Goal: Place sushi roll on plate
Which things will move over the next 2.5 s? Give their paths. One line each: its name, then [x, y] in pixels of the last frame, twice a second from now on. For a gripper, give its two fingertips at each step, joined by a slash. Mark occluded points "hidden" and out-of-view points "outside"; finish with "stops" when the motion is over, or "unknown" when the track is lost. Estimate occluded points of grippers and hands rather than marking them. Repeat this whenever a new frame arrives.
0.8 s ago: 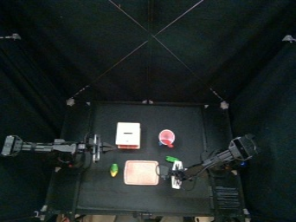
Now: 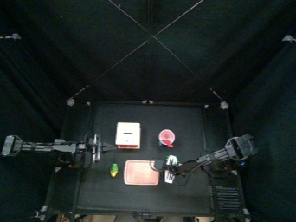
right gripper: [160, 171]/[161, 165] [153, 171]/[154, 165] [146, 173]/[147, 167] [144, 173]/[145, 167] [143, 173]/[144, 168] [141, 173]/[142, 168]

